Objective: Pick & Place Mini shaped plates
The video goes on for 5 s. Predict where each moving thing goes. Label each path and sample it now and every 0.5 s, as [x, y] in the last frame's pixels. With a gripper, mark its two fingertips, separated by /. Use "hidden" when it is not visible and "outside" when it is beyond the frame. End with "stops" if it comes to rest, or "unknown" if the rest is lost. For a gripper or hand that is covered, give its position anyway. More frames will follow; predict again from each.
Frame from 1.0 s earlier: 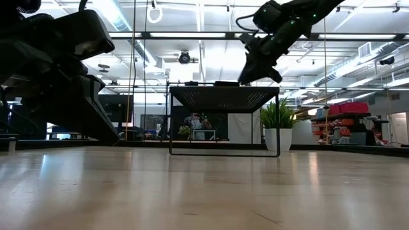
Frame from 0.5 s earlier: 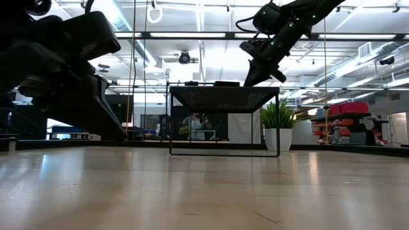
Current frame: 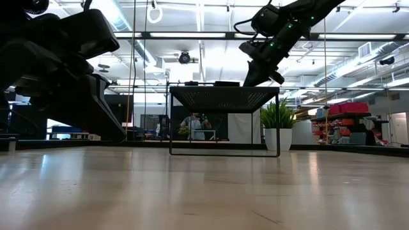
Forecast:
robot's left gripper: [123, 140]/[123, 140] [123, 140]/[123, 140] [126, 137]/[126, 137] [139, 124]/[139, 124] [165, 68]/[165, 68] [148, 30]/[148, 30] [121, 17]/[121, 17] [98, 18]/[98, 18] [94, 39]/[94, 39] [102, 46]/[101, 46] [104, 53]/[104, 52]
robot's right gripper: [243, 89]/[243, 90] [241, 87]/[241, 87] [249, 16]/[249, 16] [316, 14]/[315, 15] [337, 37]/[337, 38] [329, 50]/[329, 50] [318, 58]/[318, 58] [319, 68]/[318, 69] stops

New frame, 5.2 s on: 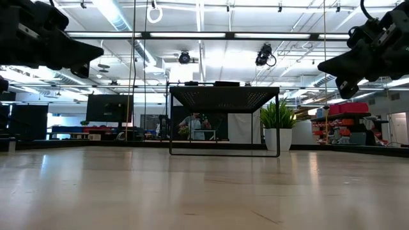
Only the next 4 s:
robot's right gripper: [319, 68]/[318, 70] [319, 68]/[318, 70] [323, 55]/[322, 57] [327, 54]/[326, 55] stops

